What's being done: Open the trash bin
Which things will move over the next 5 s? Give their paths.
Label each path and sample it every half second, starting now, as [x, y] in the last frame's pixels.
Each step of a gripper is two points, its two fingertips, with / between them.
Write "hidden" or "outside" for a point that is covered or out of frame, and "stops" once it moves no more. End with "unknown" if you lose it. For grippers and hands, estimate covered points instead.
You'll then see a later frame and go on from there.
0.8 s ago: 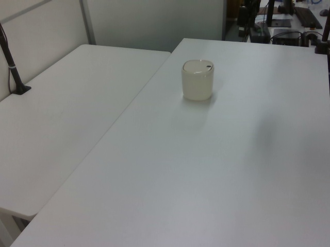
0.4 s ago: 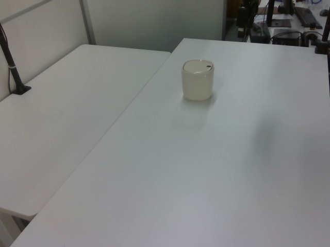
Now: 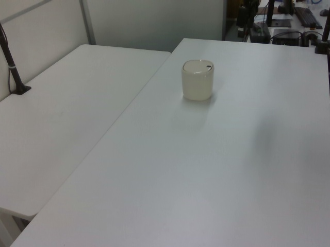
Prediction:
gripper: [249, 28]/[241, 37] [249, 28]/[241, 37] [241, 29]/[233, 38] [225, 32]/[219, 36] [206, 40]/[206, 40] [207, 45]/[207, 46] [206, 56]/[206, 56] [204, 64]/[204, 64] [207, 53]/[206, 54] [223, 33]/[222, 33] [235, 32]/[230, 34]

